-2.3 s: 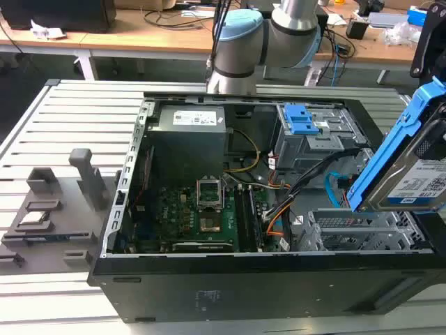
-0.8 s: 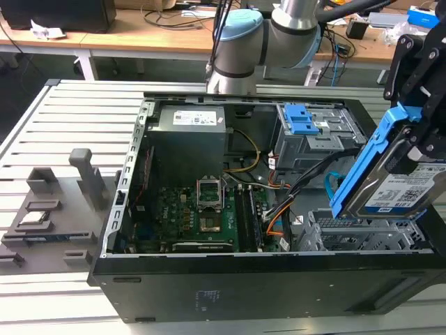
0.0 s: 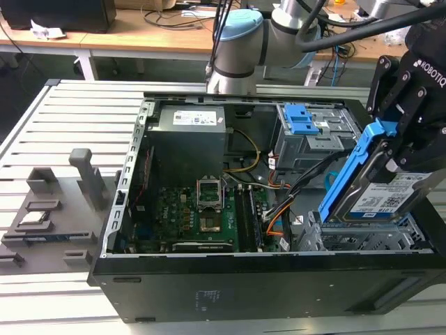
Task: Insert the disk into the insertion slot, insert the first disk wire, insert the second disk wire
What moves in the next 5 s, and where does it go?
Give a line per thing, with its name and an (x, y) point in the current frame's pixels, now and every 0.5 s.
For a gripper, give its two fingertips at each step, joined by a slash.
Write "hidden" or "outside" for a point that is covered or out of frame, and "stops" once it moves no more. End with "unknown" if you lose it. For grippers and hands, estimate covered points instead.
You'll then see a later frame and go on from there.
hard disk in blue caddy: (390, 175) (384, 179) (379, 185) (374, 191) (369, 196) (369, 197) (355, 217) (341, 236) stops
gripper: (303, 177)/(309, 195) (299, 180)/(305, 198) (297, 187)/(302, 205) (295, 193)/(300, 210) (293, 198)/(298, 215) (293, 198)/(298, 216) (293, 196)/(299, 218) (294, 203)/(296, 212) (295, 207)/(295, 208) (295, 207)/(295, 208) (309, 207)/(309, 208)

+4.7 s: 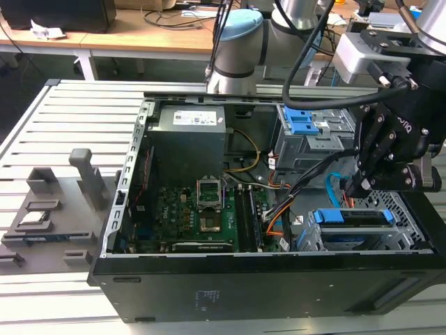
gripper: (296, 207)/(296, 208) (314, 205)/(314, 206) (317, 194)/(318, 194) (317, 185)/(317, 185) (315, 185)/(315, 186) (314, 184)/(315, 188) (314, 181)/(317, 188) (313, 180)/(315, 187) (311, 185)/(313, 192) (311, 188)/(313, 195) (311, 189)/(313, 195)

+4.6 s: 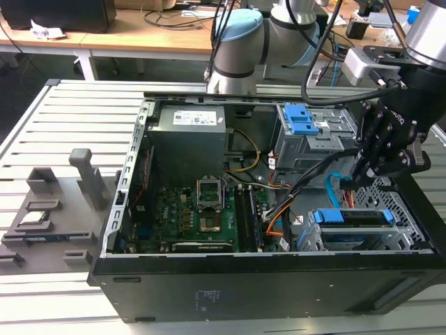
red and orange power cable: (350, 193) (350, 193) (350, 193) (352, 195) (354, 197) (356, 199) stops
gripper: (311, 188)/(313, 195) (312, 190)/(313, 194) (312, 191)/(313, 194) (314, 197)/(315, 200) (319, 209)/(320, 213) (321, 215)/(322, 219) (321, 217)/(322, 221) (321, 217)/(323, 221) (321, 218)/(322, 222) (321, 220)/(322, 224) (320, 218)/(323, 226)

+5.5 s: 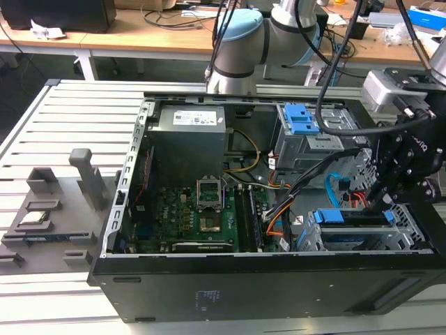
gripper: (323, 212)/(326, 220) (327, 203)/(328, 206) (329, 202)/(329, 202) (329, 201)/(329, 202) (329, 201)/(329, 202) (326, 197)/(329, 205) (299, 188)/(302, 196) (288, 191)/(290, 199) (286, 192)/(288, 200) (287, 195)/(288, 198) (290, 205)/(291, 209)

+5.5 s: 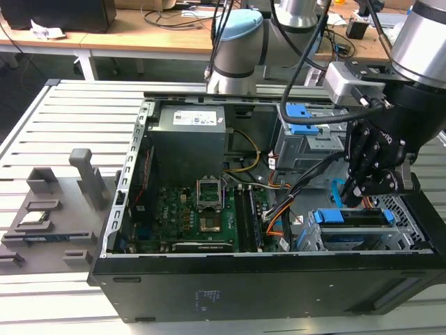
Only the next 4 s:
gripper: (297, 210)/(298, 214) (302, 215)/(303, 218) (303, 216)/(304, 220) (304, 217)/(305, 221) (304, 219)/(305, 222) (304, 220)/(305, 223) (304, 217)/(306, 224) (308, 205)/(311, 212) (313, 200)/(313, 200)

